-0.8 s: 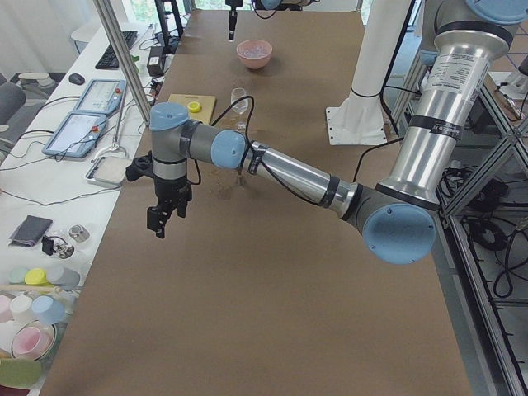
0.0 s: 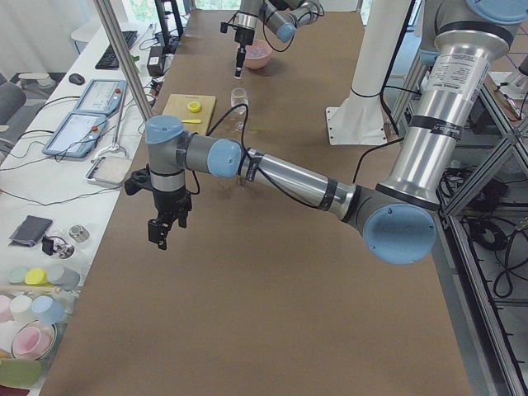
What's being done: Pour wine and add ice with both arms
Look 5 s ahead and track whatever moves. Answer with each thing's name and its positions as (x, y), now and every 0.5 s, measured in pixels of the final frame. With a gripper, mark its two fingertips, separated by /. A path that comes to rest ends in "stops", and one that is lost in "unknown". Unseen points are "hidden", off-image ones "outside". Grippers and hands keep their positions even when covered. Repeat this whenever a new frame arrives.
clear ice cube: (238, 78) (238, 87) (239, 97) (239, 106) stops
robot's left gripper: (164, 248)/(183, 228) (163, 247)/(182, 227) (162, 247)/(181, 227) (163, 247)/(181, 227) (166, 256)/(184, 235) (179, 260)/(194, 237) (189, 273)/(202, 247) (200, 278)/(210, 250) (217, 288)/(225, 260) (225, 296)/(232, 266) (226, 297)/(232, 267)
robot's right gripper: (234, 78)/(235, 77) (234, 83)/(234, 82) (235, 84)/(235, 83) (238, 74)/(239, 72) (234, 42)/(236, 39) (236, 24)/(235, 17) (236, 17)/(235, 10) (244, 8)/(245, 2) (247, 6)/(248, 1) outside outside

